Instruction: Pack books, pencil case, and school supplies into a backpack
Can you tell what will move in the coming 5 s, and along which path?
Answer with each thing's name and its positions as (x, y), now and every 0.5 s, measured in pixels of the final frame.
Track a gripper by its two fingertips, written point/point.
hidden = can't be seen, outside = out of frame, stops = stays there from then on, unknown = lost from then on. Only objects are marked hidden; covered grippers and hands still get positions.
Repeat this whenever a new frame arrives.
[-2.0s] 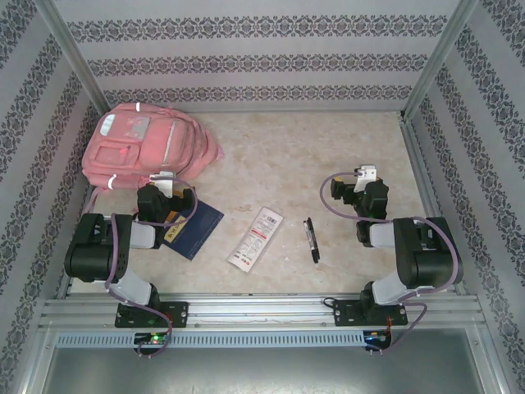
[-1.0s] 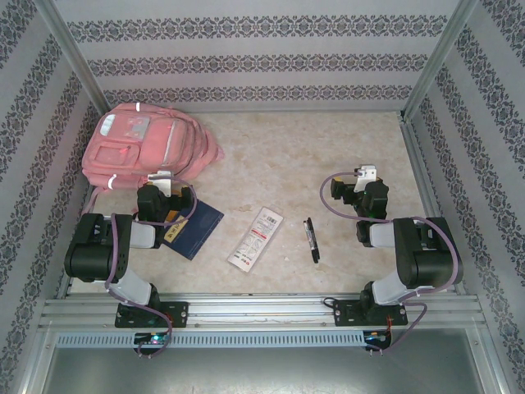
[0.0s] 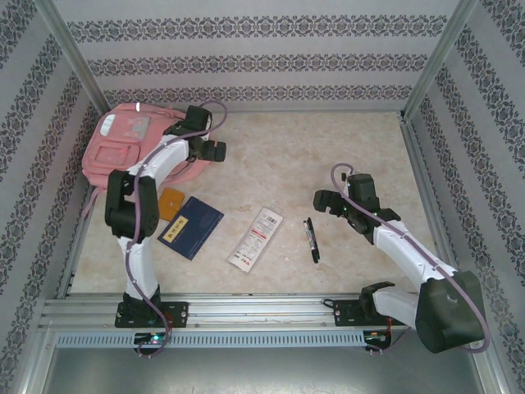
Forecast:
pink backpack: (149, 146) (157, 150) (214, 155) (254, 157) (253, 155) (253, 155) (257, 155) (272, 156) (272, 156) (271, 154) (267, 145)
navy blue book: (191, 228) (191, 228) (197, 233) (202, 237) stops
orange wallet: (170, 204) (170, 204) hidden hidden (197, 202) stops
robot's left gripper: (197, 150)/(223, 152) (214, 156)/(214, 156) (290, 195)/(290, 195) (282, 195)/(282, 195) (268, 176)/(273, 194) (220, 182)/(247, 180) (227, 191)/(250, 182) (230, 166)/(255, 162) (260, 169)/(287, 176) (280, 191)/(287, 195) (283, 175)/(283, 175)
robot's right gripper: (317, 195)/(344, 199) (315, 196)/(341, 200) (345, 178)/(369, 195) (317, 181)/(337, 192) (313, 183)/(331, 192) (297, 162)/(313, 169) (299, 164)/(299, 164) (283, 181)/(290, 187) (323, 169)/(336, 178) (333, 175)/(347, 184) (317, 169)/(328, 173)

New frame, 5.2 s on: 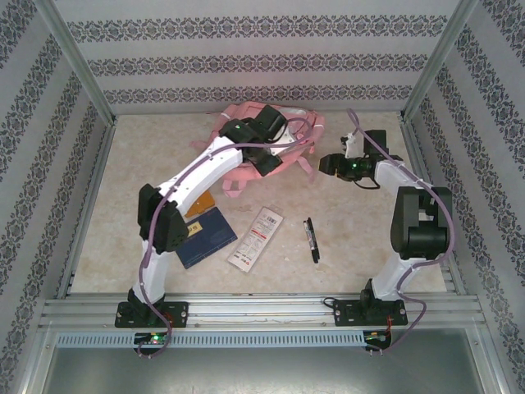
pink backpack: (265, 142) (264, 146) (264, 147) (270, 147) (283, 146) (292, 148) stops
robot's left gripper: (274, 164)/(274, 164) (271, 168)/(271, 168) (271, 168)/(271, 168) (270, 168)/(270, 168) (272, 171)/(272, 171) (277, 180)/(277, 180) (267, 173)/(278, 183) (286, 196)/(302, 199) (293, 203)/(307, 202) (306, 203)/(307, 203) (301, 200)/(301, 200)
robot's right gripper: (317, 164)/(327, 167) (302, 157)/(308, 159) (302, 155)/(310, 156) (305, 154)/(305, 154) (314, 174)/(314, 174) (298, 184)/(298, 184) (297, 189)/(308, 193) (333, 181)/(345, 192) (332, 177)/(340, 190) (326, 173)/(333, 185) (318, 177)/(325, 190)

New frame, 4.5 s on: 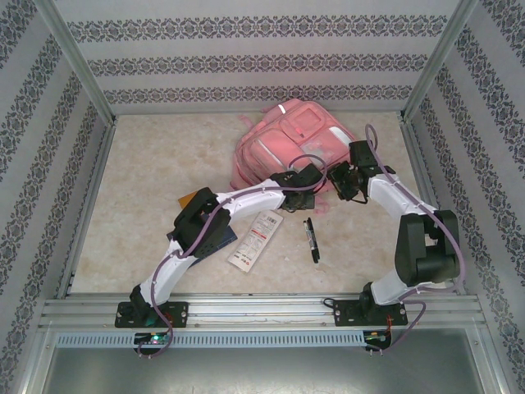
robot's left gripper: (306, 203)/(307, 203) (301, 201)/(301, 201) (301, 198)/(313, 201) (292, 198)/(305, 200) (290, 196)/(292, 197) (272, 194)/(272, 194) (268, 205)/(278, 208) (284, 198)/(297, 198) (285, 196)/(285, 196) (263, 194)/(263, 194) (281, 204)/(293, 209)
robot's right gripper: (326, 173)/(333, 185) (318, 177)/(326, 190) (309, 192)/(310, 195) (301, 186)/(301, 186) (297, 185)/(297, 185) (306, 183)/(306, 183) (312, 182)/(312, 182) (306, 181)/(306, 181) (303, 180)/(303, 180) (315, 181)/(315, 181) (309, 184)/(309, 184)

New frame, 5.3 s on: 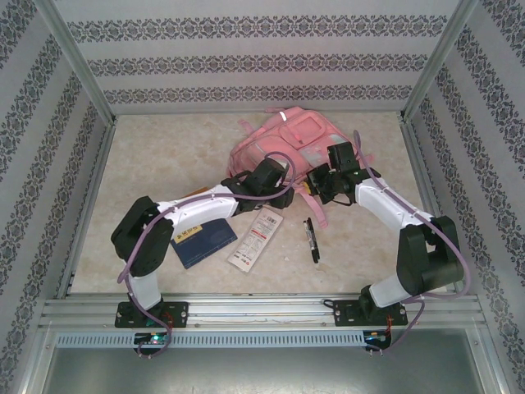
pink backpack: (290, 152) (288, 152) (289, 156) (292, 163) (296, 168) (293, 165) (279, 166) (282, 169) (274, 165) (279, 164) (281, 162)
robot's left gripper: (281, 192)/(293, 196) (281, 193)/(281, 193) (260, 195)/(260, 195) (265, 205)/(265, 205) (274, 210)/(274, 210) (245, 193)/(245, 193) (264, 208)/(264, 208) (281, 209)/(281, 209) (255, 202)/(255, 202) (281, 206)/(281, 206) (298, 204)/(298, 204)
robot's right gripper: (303, 182)/(303, 182) (299, 182)/(299, 182) (310, 180)/(310, 180) (306, 177)/(314, 191) (283, 195)/(288, 205) (292, 182)/(292, 182) (290, 179)/(309, 201) (298, 200)/(304, 209) (313, 188)/(316, 192) (335, 175)/(349, 201) (309, 186)/(321, 212)

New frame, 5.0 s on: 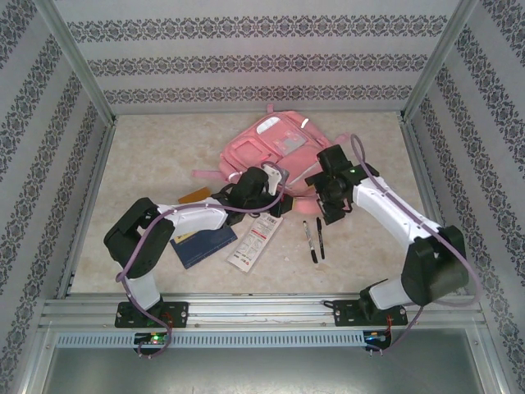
pink backpack: (281, 162) (281, 162) (281, 162) (281, 162) (276, 162) (273, 160) (269, 160) (265, 162) (262, 162) stops
robot's left gripper: (298, 204)/(298, 204) (285, 202)/(285, 202) (236, 180)/(243, 182) (254, 177)/(267, 184) (293, 182)/(309, 194) (296, 181)/(296, 181) (268, 147)/(268, 147) (266, 151)/(266, 151) (257, 165)/(264, 173) (191, 211)/(213, 211) (181, 234)/(200, 228)
robot's right gripper: (309, 186)/(321, 212) (310, 199)/(310, 199) (303, 177)/(310, 193) (314, 172)/(332, 184) (335, 206)/(355, 213) (333, 209)/(352, 217) (311, 222)/(328, 227) (313, 229)/(329, 234) (288, 235)/(306, 235) (238, 266)/(242, 240) (215, 271)/(210, 247)

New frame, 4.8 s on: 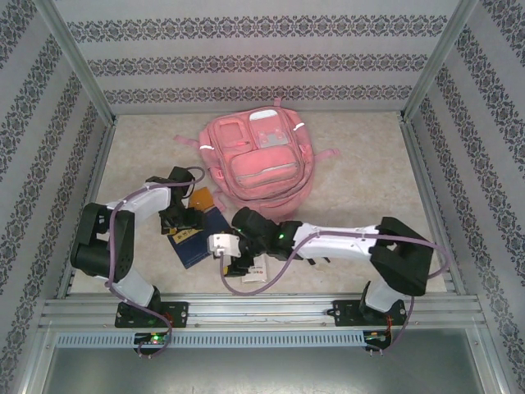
pink backpack: (259, 161) (259, 161) (259, 161) (259, 161) (259, 161) (259, 161) (259, 161) (259, 161) (259, 161) (266, 164) (277, 168)
navy blue book: (202, 237) (202, 243) (202, 250) (204, 249) (204, 244) (201, 240) (231, 216) (308, 188) (372, 182) (338, 186) (290, 189)
robot's left gripper: (181, 232)/(203, 228) (183, 257)/(199, 248) (182, 248)/(202, 238) (187, 252)/(197, 245) (187, 252)/(194, 245) (187, 251)/(193, 245) (181, 218)/(192, 207) (244, 181)/(260, 188) (269, 172)/(285, 184) (277, 164)/(277, 164) (278, 129)/(278, 129)
robot's right gripper: (219, 269)/(217, 243) (213, 253)/(210, 229) (211, 214)/(230, 209) (209, 253)/(222, 261) (207, 252)/(217, 260) (190, 242)/(195, 247) (207, 244)/(209, 244) (326, 177)/(328, 178) (361, 188)/(363, 189) (340, 189)/(342, 190) (287, 196)/(288, 197)

